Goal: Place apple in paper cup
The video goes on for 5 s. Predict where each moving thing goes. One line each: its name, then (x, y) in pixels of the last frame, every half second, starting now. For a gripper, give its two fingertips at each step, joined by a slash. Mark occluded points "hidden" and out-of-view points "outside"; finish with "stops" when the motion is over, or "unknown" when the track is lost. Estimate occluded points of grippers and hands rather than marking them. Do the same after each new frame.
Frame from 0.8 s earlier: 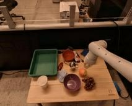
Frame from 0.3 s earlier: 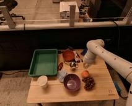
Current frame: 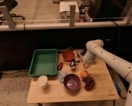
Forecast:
red-orange apple: (85, 74) (85, 75) (85, 75) (85, 74) (83, 73) (78, 72) (73, 70) (68, 69) (64, 68) (59, 69) (58, 71)
robot's right gripper: (92, 71)/(79, 66) (92, 72)/(79, 67) (92, 75)/(79, 70) (89, 76)/(83, 74) (86, 74)/(85, 73) (83, 69)/(82, 69) (75, 65)/(74, 65) (67, 65)/(67, 65) (62, 67)/(60, 67) (62, 69)/(59, 69) (63, 72)/(55, 72)

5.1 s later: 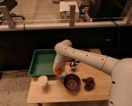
red-orange apple: (58, 71) (55, 73) (52, 73) (49, 73) (46, 74) (43, 76) (41, 77) (42, 81) stops
robot's right gripper: (63, 72)/(54, 72) (62, 74)/(52, 74) (56, 73)/(52, 74) (50, 72)/(49, 73) (47, 74)/(46, 74) (48, 74)/(38, 78) (49, 74)/(33, 81) (47, 74)/(31, 82) stops

